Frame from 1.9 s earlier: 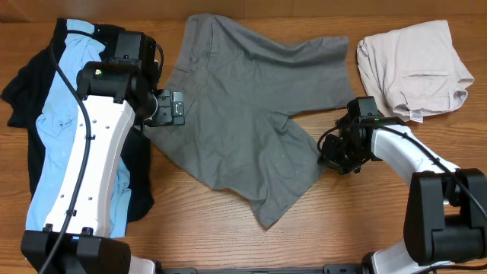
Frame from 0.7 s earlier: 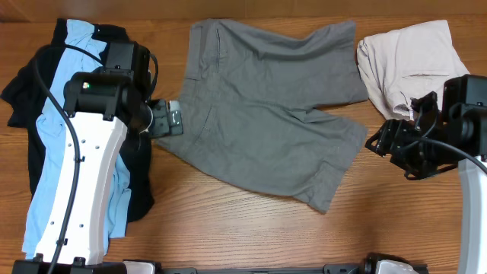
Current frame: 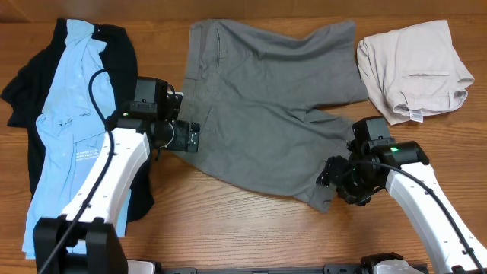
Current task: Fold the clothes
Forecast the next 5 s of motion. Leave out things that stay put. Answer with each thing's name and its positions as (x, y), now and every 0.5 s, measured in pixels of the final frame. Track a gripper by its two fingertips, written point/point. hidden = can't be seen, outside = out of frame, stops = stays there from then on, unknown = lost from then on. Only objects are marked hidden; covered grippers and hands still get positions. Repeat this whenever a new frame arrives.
grey shorts: (266, 108) (266, 108) (266, 109) (261, 107) (256, 114) (254, 129) (244, 140) (240, 145) stops
robot's left gripper: (162, 136)/(197, 139) (166, 152)/(197, 149) (162, 162)/(187, 156) (171, 164)/(171, 164) (163, 151)/(163, 151) (149, 155)/(149, 155) (151, 137)/(151, 137) (154, 133)/(154, 133) stops
robot's right gripper: (318, 182)/(338, 195) (318, 190)/(337, 204) (316, 199)/(335, 213) (323, 203)/(323, 203) (356, 168)/(356, 168) (389, 158)/(389, 158) (376, 134)/(378, 135) (338, 175)/(367, 186) (281, 214)/(303, 223) (275, 225)/(280, 227) (296, 197)/(297, 197)

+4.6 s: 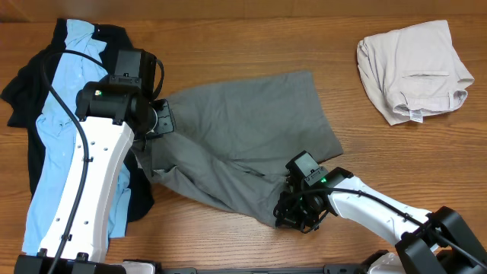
grey shorts: (240, 145) (242, 143) (243, 141) (245, 138) (244, 130) (243, 126) (242, 123) (242, 123) (245, 123) (261, 122) (270, 122)
robot's left gripper: (154, 128)/(155, 128) (153, 130)/(153, 130) (130, 151)/(130, 151) (133, 150)/(133, 150) (148, 97)/(148, 97) (159, 95)/(162, 95) (132, 103)/(172, 97) (132, 121)/(171, 113) (132, 120)/(172, 112) (134, 120)/(173, 111) (147, 130)/(184, 121)
robot's right gripper: (277, 226)/(278, 226) (307, 191)/(307, 191) (355, 187)/(356, 187) (348, 149)/(348, 149) (338, 97)/(338, 97) (318, 84)/(324, 86) (300, 86)/(334, 95) (290, 117)/(322, 124) (300, 138)/(331, 143) (315, 138)/(347, 144) (340, 136)/(372, 148)

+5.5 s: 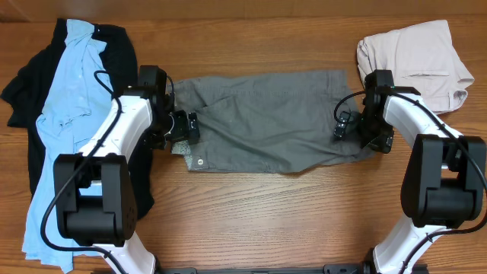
grey shorts: (270, 122) (270, 122) (270, 122) (255, 130) (239, 138) (224, 134) (209, 127) (221, 131) (232, 136) (243, 140) (244, 140)
robot's left gripper: (167, 144)/(199, 135) (170, 142)/(200, 131) (181, 138)/(196, 130) (190, 135)/(191, 135) (153, 138)/(154, 138) (144, 112)/(145, 111) (156, 101)/(158, 101) (187, 108)/(188, 108) (226, 110)/(227, 111) (256, 130)/(258, 131) (247, 128)/(279, 134)
robot's right gripper: (339, 136)/(372, 148) (339, 136)/(372, 148) (339, 136)/(372, 148) (331, 139)/(360, 151) (317, 112)/(343, 127) (303, 129)/(303, 129) (279, 140)/(279, 140) (273, 145)/(273, 145) stops

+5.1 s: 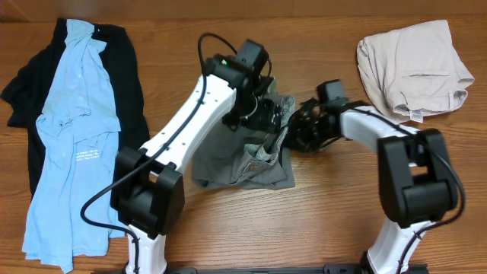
grey shorts: (243, 140) (243, 140) (239, 140) (235, 141) (229, 142) (254, 123) (326, 76) (407, 37) (420, 49) (420, 57) (418, 64)
robot's left gripper: (246, 123)/(279, 128) (202, 72)/(246, 78) (181, 74)/(226, 79) (179, 75)/(224, 81) (178, 75)/(224, 81) (179, 73)/(225, 78) (179, 72)/(225, 78) (179, 73)/(224, 78) (179, 73)/(224, 79) (179, 71)/(225, 77) (181, 63)/(227, 68)
robot's right gripper: (278, 138)/(283, 143) (295, 125)/(315, 138) (261, 144)/(293, 148) (262, 139)/(293, 142) (256, 145)/(257, 145) (272, 110)/(273, 111) (332, 43)/(332, 44) (432, 15)/(432, 16) (450, 30)/(450, 31) (451, 68)/(448, 101) (462, 84)/(478, 119)

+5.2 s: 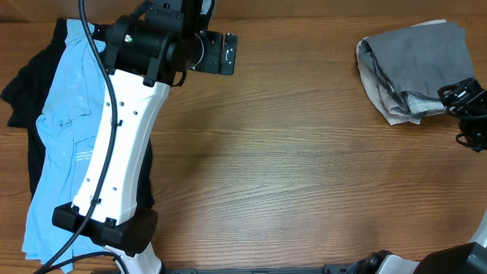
robot's left gripper: (185, 49)/(231, 54) (192, 50)/(236, 52) (199, 55)/(240, 53) stops
robot's right gripper: (441, 90)/(462, 121) (415, 86)/(443, 112) (418, 88)/(449, 112) (420, 75)/(451, 98) (403, 95)/(429, 117) (425, 67)/(453, 93) (466, 38)/outside (420, 47)/(458, 73) (423, 88)/(464, 116) (436, 55)/(485, 72) (414, 100)/(467, 103)

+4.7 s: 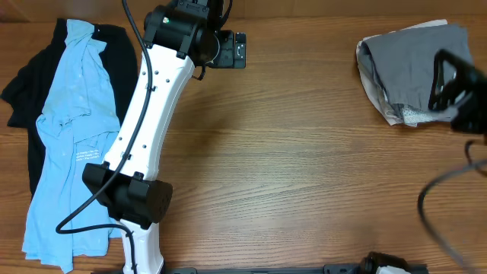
robot's left gripper: (198, 56)/(239, 55) (198, 56)/(239, 55) (198, 56)/(239, 55) (198, 56)/(239, 55) (198, 56)/(239, 55) (198, 56)/(239, 55) (198, 56)/(239, 55) (207, 28)/(248, 33) (177, 9)/(217, 32) (152, 82)/(193, 101) (151, 139)/(192, 157)
robot's right gripper: (440, 54)/outside (387, 118)/(434, 120) (364, 148)/(403, 150) (365, 146)/(402, 146) (354, 152)/(388, 155) stops

